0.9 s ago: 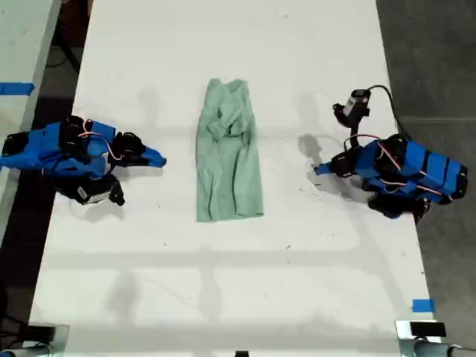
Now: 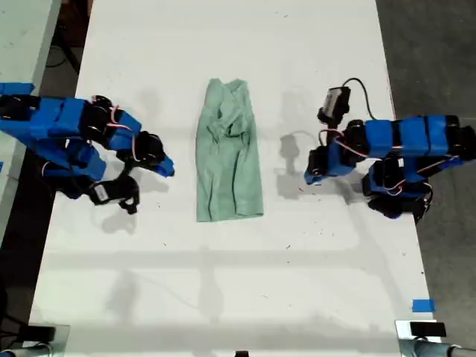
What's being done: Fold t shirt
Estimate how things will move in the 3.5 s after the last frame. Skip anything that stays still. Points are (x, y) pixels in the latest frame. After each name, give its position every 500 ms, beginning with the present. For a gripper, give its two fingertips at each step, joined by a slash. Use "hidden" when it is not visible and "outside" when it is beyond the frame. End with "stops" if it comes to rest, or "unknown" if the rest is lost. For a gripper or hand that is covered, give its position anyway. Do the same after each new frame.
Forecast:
light green t-shirt: (228, 153) (228, 153) (228, 153) (227, 147) (224, 134) (222, 122) stops
robot's left gripper: (170, 176)/(171, 176) (200, 206)/(224, 209) (193, 212)/(214, 215) (195, 205)/(196, 205) (214, 167)/(215, 167) (195, 89)/(200, 87) (185, 91)/(205, 85) (157, 95)/(168, 82)
robot's right gripper: (313, 179)/(312, 179) (269, 201)/(229, 197) (269, 208)/(246, 206) (270, 204)/(269, 204) (252, 158)/(252, 158) (249, 76)/(248, 76) (265, 71)/(244, 68) (314, 102)/(298, 95)

